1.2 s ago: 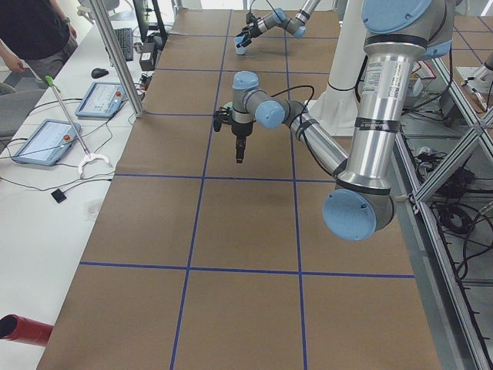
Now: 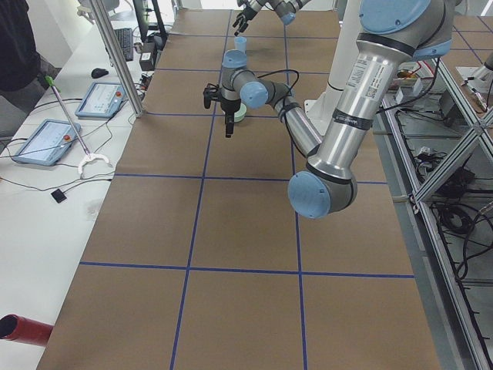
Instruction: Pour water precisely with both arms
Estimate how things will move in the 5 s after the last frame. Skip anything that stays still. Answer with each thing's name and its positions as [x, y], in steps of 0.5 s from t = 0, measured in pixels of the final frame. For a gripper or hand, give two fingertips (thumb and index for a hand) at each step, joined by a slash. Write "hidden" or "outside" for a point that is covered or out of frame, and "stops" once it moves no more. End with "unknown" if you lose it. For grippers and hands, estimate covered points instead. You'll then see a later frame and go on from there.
pale green bowl: [235, 112] [235, 112] [235, 112] [235, 112] [229, 112] [224, 113] [227, 133] [237, 166] [245, 193] [246, 197] [248, 201]
human hand on the left: outside outside outside [11, 115]/[10, 119] outside outside outside outside [9, 113]/[7, 118] [21, 105]/[21, 109] [33, 96]/[35, 100]
human hand on the right: outside outside outside outside outside [8, 70]/[13, 69] [13, 70]/[18, 70] [21, 71]/[26, 71] [29, 70]/[34, 72] [38, 66]/[43, 68] [47, 61]/[52, 63]
robot's left gripper: [228, 136]/[228, 121] [224, 114]/[222, 100] [230, 122]/[228, 109] [237, 124]/[235, 112] [237, 120]/[236, 117] [230, 116]/[230, 115] [227, 143]/[227, 143] [239, 179]/[239, 178] [248, 203]/[248, 202] [248, 214]/[247, 203] [236, 230]/[237, 209]
robot's right gripper: [235, 34]/[234, 26] [227, 20]/[224, 12] [227, 13]/[225, 6] [229, 12]/[226, 4] [230, 12]/[227, 5] [231, 13]/[228, 5] [235, 14]/[232, 8] [235, 13]/[232, 7] [235, 12]/[232, 6] stops

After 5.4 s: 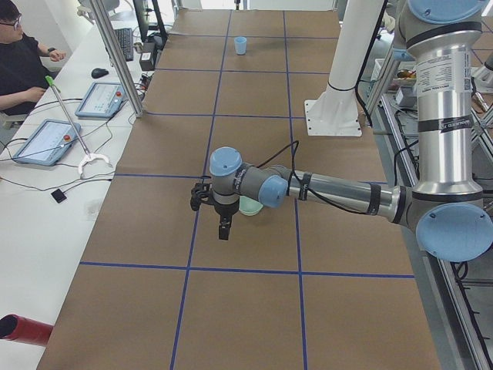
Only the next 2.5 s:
human hand on the left: [43, 89]/[45, 93] [53, 76]/[56, 81] [62, 64]/[67, 69] [64, 63]/[69, 68] [67, 62]/[72, 67] [69, 61]/[74, 66]
human hand on the right: [54, 58]/[59, 60] [60, 64]/[63, 68] [66, 69]/[67, 75] stops
robot's left gripper: [221, 244]/[227, 221] [225, 262]/[230, 235] [216, 261]/[221, 234] [194, 252]/[201, 226] [189, 253]/[197, 227] [192, 256]/[199, 230]
robot's right gripper: [239, 8]/[237, 2] [242, 8]/[242, 2] stops

